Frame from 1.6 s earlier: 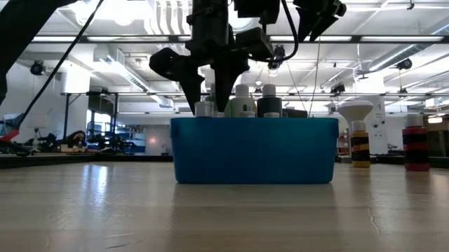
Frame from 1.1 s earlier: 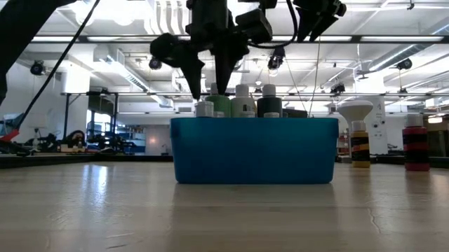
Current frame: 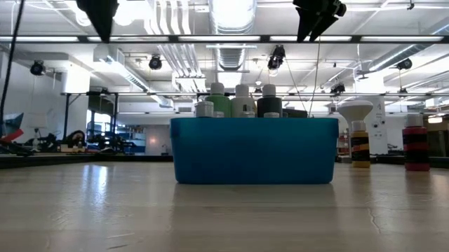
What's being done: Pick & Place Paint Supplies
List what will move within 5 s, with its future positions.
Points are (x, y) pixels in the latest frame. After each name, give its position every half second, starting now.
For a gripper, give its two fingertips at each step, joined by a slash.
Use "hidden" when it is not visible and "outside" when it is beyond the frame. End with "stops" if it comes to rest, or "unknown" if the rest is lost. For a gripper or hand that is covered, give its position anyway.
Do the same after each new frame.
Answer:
robot's left gripper: (107, 42)/(108, 35) (125, 36)/(122, 29) (125, 73)/(122, 70) (115, 108)/(115, 108) (102, 126)/(102, 126) stops
robot's right gripper: (299, 43)/(311, 42) (299, 43)/(310, 42) (299, 43)/(310, 42) (299, 43)/(310, 42) (299, 43)/(310, 42) (299, 43)/(310, 42) (299, 43)/(310, 42) (289, 38)/(303, 39) (271, 23)/(286, 27) (271, 23)/(286, 27) (297, 39)/(307, 48)

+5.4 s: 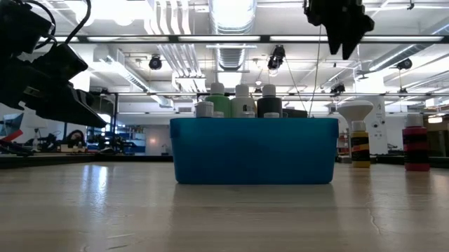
robot's right gripper: (333, 54)/(345, 59) (350, 80)/(361, 82) (346, 73)/(360, 77) (345, 73)/(359, 77) (341, 73)/(355, 77) (342, 86)/(353, 88) (349, 105)/(363, 107) (352, 123)/(364, 124) (351, 126)/(365, 127) (354, 125)/(370, 127) (352, 135)/(369, 135)

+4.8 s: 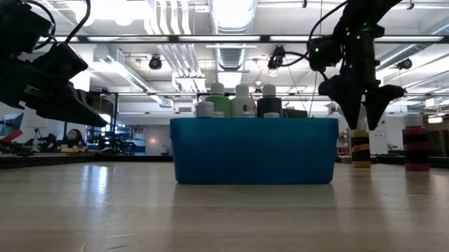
yellow paint bottle with black bands: (360, 144) (360, 144) (360, 144) (360, 144) (360, 144) (361, 144) (360, 138) (357, 130) (355, 119) (345, 95) (330, 75)
robot's right gripper: (354, 128)/(371, 130) (345, 128)/(361, 128) (352, 130)/(368, 130) (355, 133)/(368, 132) (354, 133)/(365, 133) (357, 132)/(364, 132) (354, 123)/(361, 124) (354, 116)/(360, 117) (356, 110)/(363, 111) (342, 79)/(350, 83) (334, 58)/(342, 63)

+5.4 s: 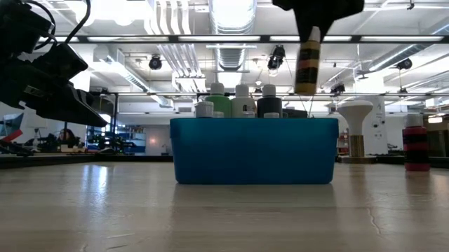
yellow paint bottle with black bands: (308, 62) (274, 65) (259, 87) (251, 102) (250, 111) (246, 119) (241, 129) (242, 139) (241, 141) stops
robot's right gripper: (308, 45)/(316, 49) (272, 46)/(282, 50) (255, 66)/(266, 69) (247, 81)/(258, 84) (247, 88)/(256, 90) (240, 94)/(251, 97) (241, 105)/(251, 107) (241, 114)/(252, 116) (238, 118)/(249, 120) stops

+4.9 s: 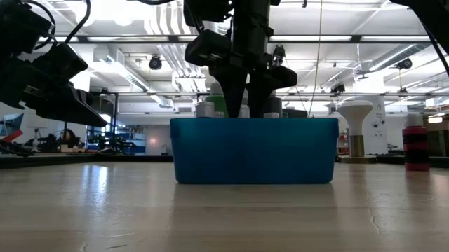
robot's right gripper: (236, 119)/(251, 122) (233, 119)/(249, 122) (227, 109)/(245, 114) (247, 66)/(256, 69) (278, 30)/(281, 32) (356, 49)/(364, 50) (405, 68)/(418, 70) (419, 84)/(432, 86) (423, 86)/(429, 87) (418, 94)/(427, 95) (415, 100)/(428, 100)

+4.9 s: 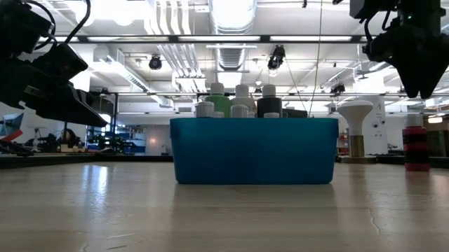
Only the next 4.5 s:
red paint bottle with black bands: (415, 143) (415, 143) (415, 143) (415, 143) (415, 143) (415, 143) (415, 143) (415, 143) (417, 141) (404, 134)
robot's right gripper: (414, 97)/(427, 98) (412, 106)/(423, 107) (408, 111)/(423, 111) (406, 115)/(422, 115) (408, 124)/(424, 124) (407, 127)/(422, 127) (408, 130)/(421, 129) (410, 129)/(419, 129) (411, 127)/(420, 127) (400, 119)/(408, 120)

